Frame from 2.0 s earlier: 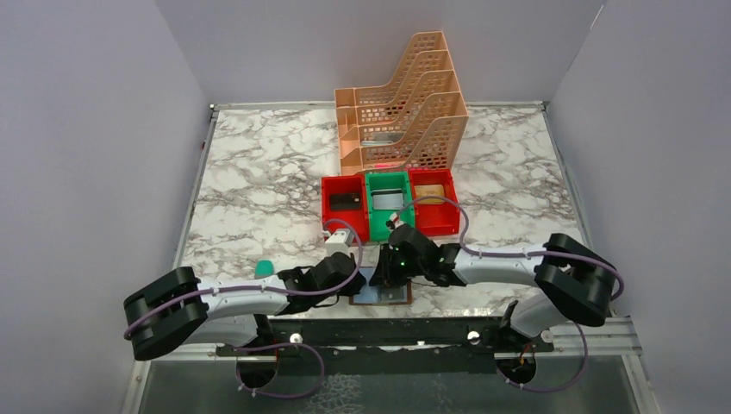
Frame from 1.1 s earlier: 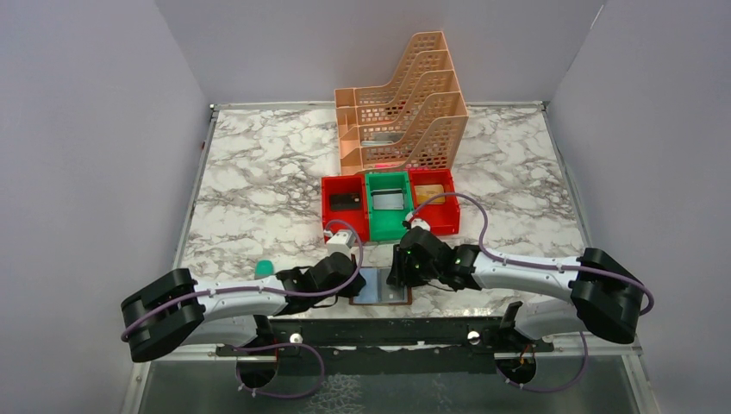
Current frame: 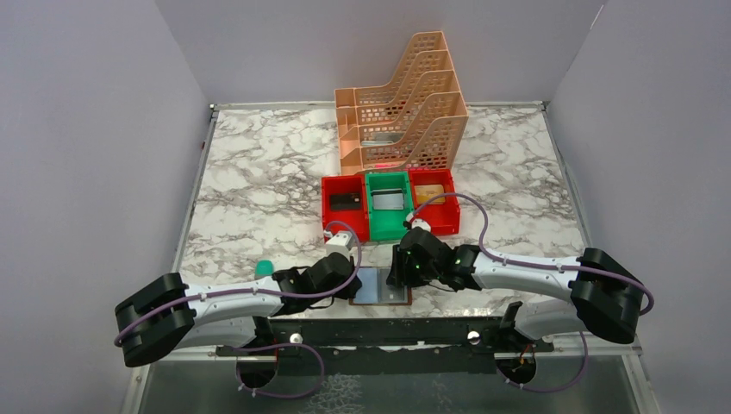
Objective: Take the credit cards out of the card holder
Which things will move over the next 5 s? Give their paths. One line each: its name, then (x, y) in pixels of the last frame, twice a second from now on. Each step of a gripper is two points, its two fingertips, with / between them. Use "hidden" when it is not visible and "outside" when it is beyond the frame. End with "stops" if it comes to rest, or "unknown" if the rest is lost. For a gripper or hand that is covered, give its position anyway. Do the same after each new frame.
robot's left gripper: (360, 283)/(360, 283) (361, 283)/(361, 283) (362, 283)/(363, 283) (363, 283)/(363, 283) (363, 283)/(364, 283) (363, 283)/(364, 283) (345, 279)/(347, 279) (340, 277)/(348, 278) (363, 276)/(372, 279) (358, 285)/(365, 287) (361, 284)/(364, 285)
robot's right gripper: (388, 281)/(401, 280) (390, 282)/(403, 281) (390, 282)/(403, 281) (388, 282)/(402, 280) (384, 281)/(397, 279) (374, 282)/(385, 280) (359, 288)/(369, 287) (369, 270)/(379, 268) (387, 280)/(397, 279) (372, 286)/(381, 286) (371, 286)/(380, 286)

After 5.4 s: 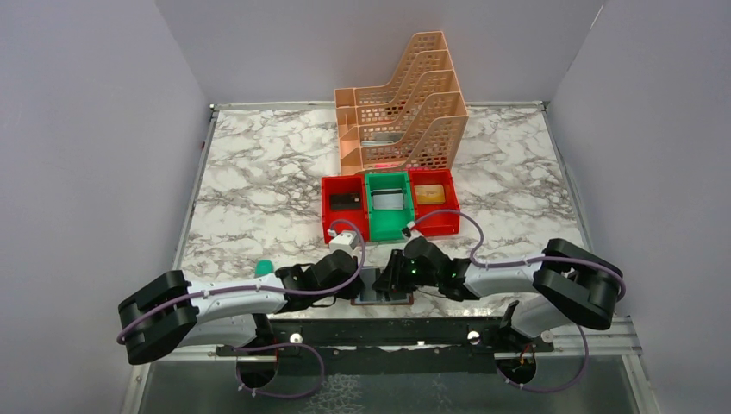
black credit card: (387, 286) (386, 284) (386, 284) (387, 284) (387, 285) (395, 280) (396, 279) (392, 277) (390, 276) (389, 276) (384, 265)
robot's left gripper: (361, 284)/(363, 285) (360, 285)/(362, 285) (361, 285)/(363, 285) (364, 285)/(366, 285) (364, 285)/(366, 285) (358, 284)/(365, 286) (364, 268)/(381, 273) (378, 270)/(387, 276) (384, 275)/(387, 278) (387, 275)/(387, 275) (384, 271)/(384, 271)
robot's right gripper: (374, 286)/(378, 287) (383, 286)/(383, 286) (388, 288)/(391, 288) (386, 285)/(390, 287) (385, 282)/(386, 283) (399, 277)/(399, 277) (401, 276)/(401, 276) (398, 275)/(398, 275) (397, 275)/(397, 275) (395, 275)/(395, 275) (396, 276)/(403, 276)

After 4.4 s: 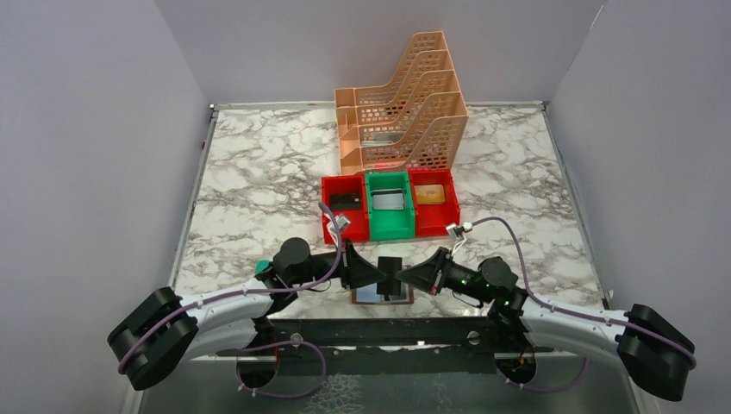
black credit card: (389, 276) (386, 277) (379, 241) hidden hidden hidden hidden hidden hidden hidden hidden
robot's left gripper: (386, 275)/(387, 275) (384, 276)/(384, 276) (359, 223)/(359, 223) (341, 211)/(341, 211) (340, 204)/(340, 204) (340, 207)/(340, 207) (341, 201)/(341, 201) (342, 197)/(343, 200) (344, 196)/(347, 205) (346, 196)/(350, 208) (346, 185)/(354, 196)
robot's right gripper: (395, 275)/(395, 275) (395, 277)/(400, 276) (405, 266)/(419, 268) (420, 254)/(437, 256) (428, 251)/(448, 254) (431, 251)/(451, 255) (432, 252)/(453, 256) (432, 252)/(454, 257) (431, 252)/(454, 257) (430, 252)/(453, 257) (424, 258)/(447, 262)

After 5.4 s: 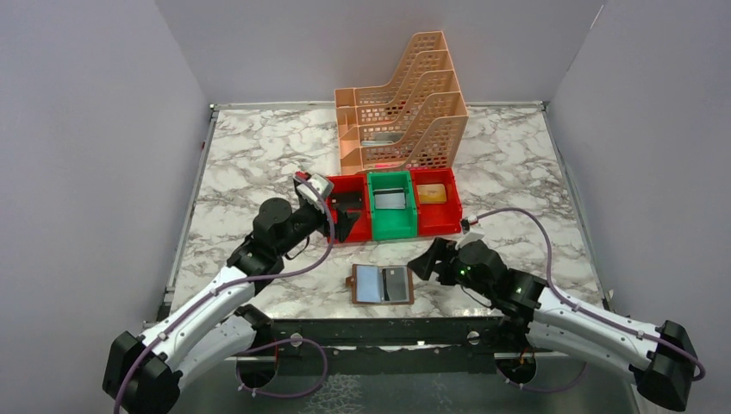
robot's left gripper: (334, 192)/(360, 212) (356, 240)/(371, 249) (376, 271)/(388, 278) (379, 275)/(390, 279) (381, 281)/(391, 284) (383, 282)/(384, 282) (382, 281)/(382, 281) (378, 280)/(378, 280) stops
robot's right gripper: (410, 263)/(431, 266) (401, 272)/(415, 275) (397, 278)/(407, 280) (394, 274)/(403, 275) (393, 278)/(402, 279) (394, 278)/(402, 280) (394, 278)/(402, 280) (393, 278)/(401, 280) (390, 275)/(399, 276) (385, 281)/(393, 283) (383, 282)/(391, 284)

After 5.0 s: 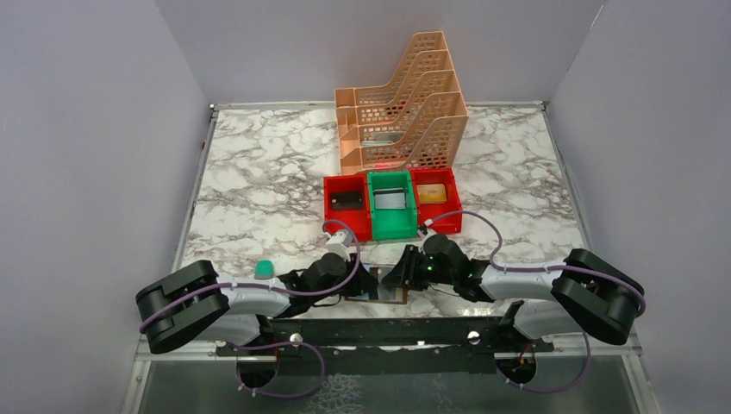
robot's left gripper: (373, 281)/(378, 281) (374, 281)/(375, 281) (374, 284)/(376, 284) (375, 284)/(375, 284) (376, 287)/(378, 287) (376, 286)/(380, 286) (378, 285)/(378, 285) (378, 282)/(378, 282) (373, 276)/(373, 276) (369, 273)/(369, 273) (370, 258)/(370, 258)
robot's right gripper: (384, 282)/(391, 284) (384, 282)/(391, 284) (384, 281)/(391, 284) (384, 281)/(392, 283) (385, 282)/(393, 284) (385, 282)/(392, 285) (385, 282)/(393, 285) (386, 280)/(394, 283) (386, 279)/(395, 282) (391, 281)/(401, 283) (400, 279)/(410, 281)

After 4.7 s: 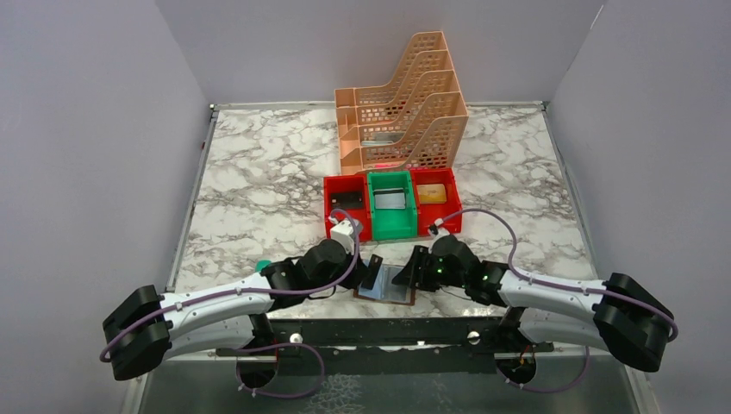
robot's left gripper: (369, 270)/(369, 270) (367, 254)/(367, 254) (351, 231)/(351, 231) (339, 211)/(339, 211) (348, 205)/(348, 205) (345, 203)/(345, 203) (346, 202)/(346, 202) (346, 201)/(346, 202) (347, 197)/(348, 205) (346, 196)/(348, 207) (344, 191)/(348, 212)
robot's right gripper: (394, 280)/(404, 282) (404, 277)/(414, 279) (411, 275)/(422, 277) (412, 275)/(423, 278) (413, 275)/(425, 279) (415, 275)/(428, 279) (416, 274)/(430, 278) (417, 275)/(431, 278) stops

